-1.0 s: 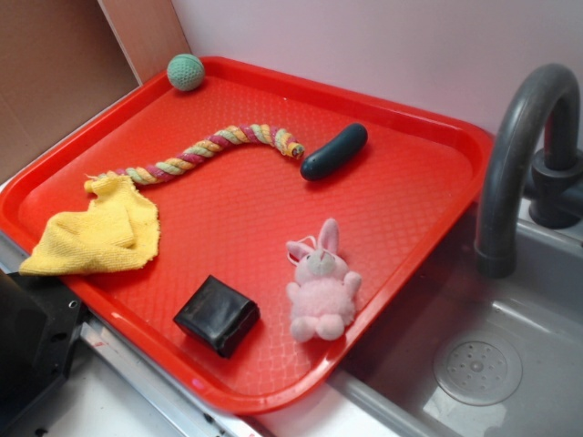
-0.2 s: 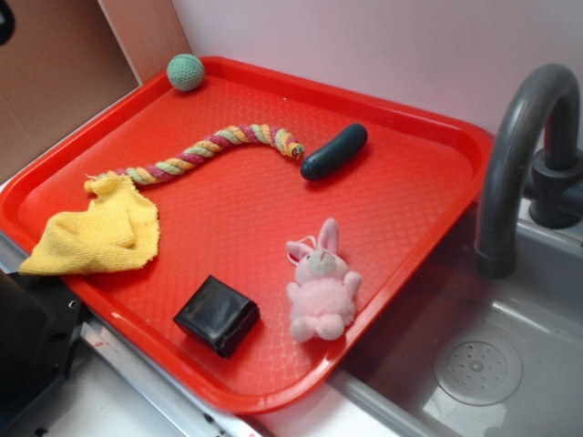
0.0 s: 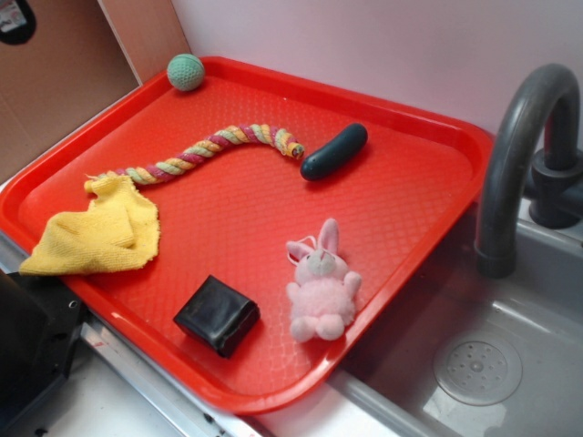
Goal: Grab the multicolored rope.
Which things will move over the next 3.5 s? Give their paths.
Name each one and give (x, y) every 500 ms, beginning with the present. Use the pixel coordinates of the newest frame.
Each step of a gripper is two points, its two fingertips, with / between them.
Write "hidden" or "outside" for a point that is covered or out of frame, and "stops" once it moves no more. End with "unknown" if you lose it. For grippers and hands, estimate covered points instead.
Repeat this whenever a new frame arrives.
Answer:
multicolored rope: (199, 152) (199, 152) (199, 152) (199, 152) (199, 152) (194, 153) (182, 156) (138, 86)
robot's right gripper: (18, 28)/(45, 48) (111, 54)/(113, 77) (129, 97)/(142, 127) (145, 143)/(162, 174) (157, 183)/(175, 211) (163, 190)/(174, 208) (152, 180)/(161, 191) (104, 84)/(120, 90)

